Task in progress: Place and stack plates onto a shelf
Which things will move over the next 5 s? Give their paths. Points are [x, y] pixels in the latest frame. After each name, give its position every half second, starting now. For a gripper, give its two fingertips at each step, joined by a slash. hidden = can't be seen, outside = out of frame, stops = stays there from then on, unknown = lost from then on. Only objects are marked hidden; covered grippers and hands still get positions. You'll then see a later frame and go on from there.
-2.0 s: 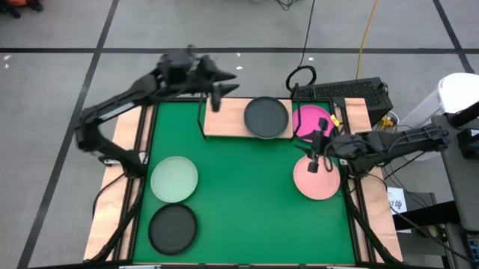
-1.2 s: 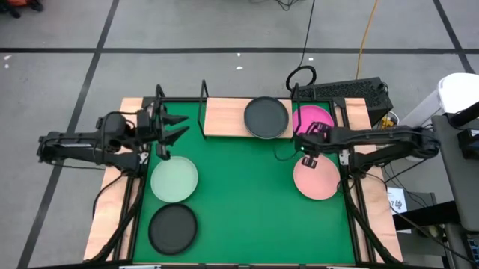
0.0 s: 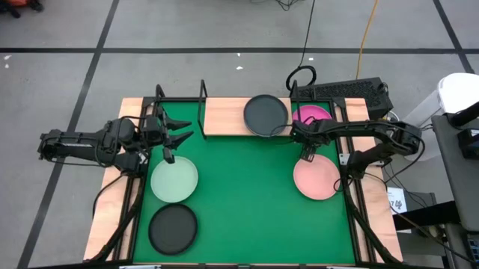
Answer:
magenta plate: [313, 123] [317, 119] [324, 112] [287, 107] [250, 102] [225, 104] [222, 110] [227, 108] [225, 105] [222, 111] [223, 115]
robot's right gripper: [308, 144]/[310, 138] [308, 139]/[308, 139] [311, 132]/[311, 132] [302, 104]/[303, 104] [252, 112]/[252, 112] [226, 126]/[226, 126] [225, 130]/[225, 130] [229, 127]/[229, 127] [227, 125]/[227, 125] [226, 130]/[226, 129] [225, 130]/[225, 128]

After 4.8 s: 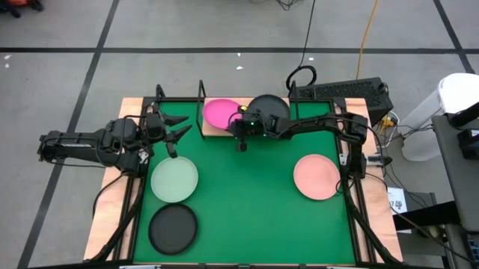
light green plate: [174, 179] [174, 179] [174, 179] [174, 179] [174, 179] [174, 179] [175, 179] [180, 180] [193, 173] [217, 135] [225, 120]
robot's left gripper: [189, 117]/[192, 125] [189, 118]/[193, 125] [192, 126]/[195, 134] [200, 156]/[202, 162] [190, 166]/[192, 172] [189, 159]/[189, 166] [188, 156]/[187, 163] [186, 160]/[186, 161] [194, 151]/[194, 151] [215, 111]/[215, 111] [217, 90]/[217, 91]
robot's right gripper: [225, 130]/[225, 128] [225, 131]/[225, 127] [237, 147]/[237, 141] [260, 166]/[259, 160] [262, 175]/[261, 170] [272, 170]/[272, 164] stops

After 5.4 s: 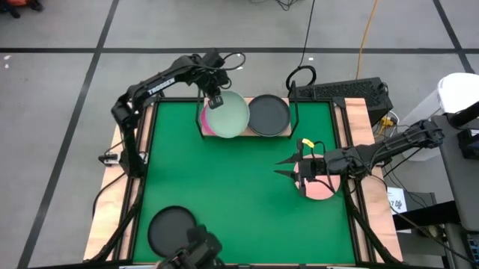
light pink plate: [317, 177] [317, 177] [317, 177] [317, 177] [317, 177] [317, 177] [317, 177] [317, 177] [316, 171] [286, 167] [250, 131]
robot's left gripper: [218, 94]/[218, 94] [215, 89]/[216, 93] [214, 74]/[216, 80] [202, 108]/[204, 114] [206, 133]/[208, 139] stops
robot's right gripper: [275, 169]/[275, 164] [275, 169]/[275, 164] [276, 162]/[277, 157] [277, 159]/[278, 154] [282, 180]/[282, 175] [293, 188]/[293, 180] [299, 187]/[302, 180] [295, 188]/[297, 181] [300, 189]/[302, 183] [291, 188]/[291, 187] [251, 156]/[251, 156]

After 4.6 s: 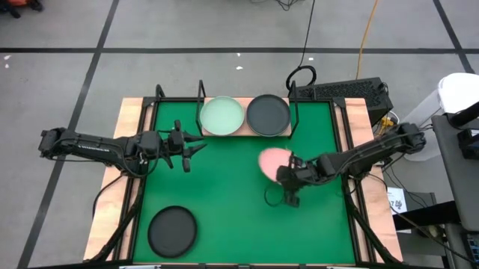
light pink plate: [279, 167] [242, 122] [228, 111] [225, 113] stops
black plate: [172, 232] [172, 232] [172, 232] [172, 232] [172, 232] [172, 232] [172, 232] [172, 232] [172, 232] [183, 225] [200, 175]
robot's left gripper: [207, 138]/[208, 144] [206, 136]/[208, 142] [206, 134]/[208, 140] [206, 134]/[208, 140] [206, 138]/[208, 144] [206, 149]/[207, 154] [192, 190]/[192, 194] [180, 205]/[180, 209] [183, 208]/[182, 213] [184, 203]/[184, 203] [212, 116]/[212, 117]
robot's right gripper: [282, 185]/[282, 185] [246, 146]/[246, 146] [232, 132]/[232, 132] [228, 132]/[228, 128] [235, 138]/[236, 129] [262, 156]/[264, 146] [270, 155]/[272, 145] stops

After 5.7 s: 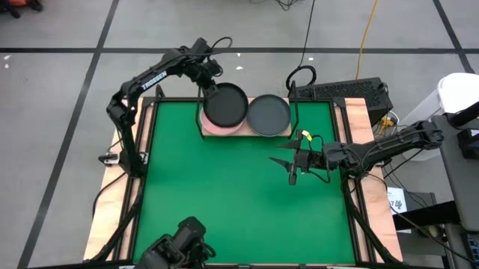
black plate: [225, 105] [222, 115] stops
robot's left gripper: [215, 88]/[216, 89] [213, 80]/[216, 86] [195, 79]/[195, 79] [186, 125]/[186, 125] [183, 146]/[183, 146] [185, 148]/[185, 148] [188, 152]/[188, 152] stops
robot's right gripper: [270, 157]/[271, 147] [270, 154]/[272, 144] [295, 139]/[295, 134] [301, 141]/[301, 141] [309, 149]/[309, 149] [310, 150]/[310, 150] [309, 151]/[309, 151] [305, 154]/[305, 154] stops

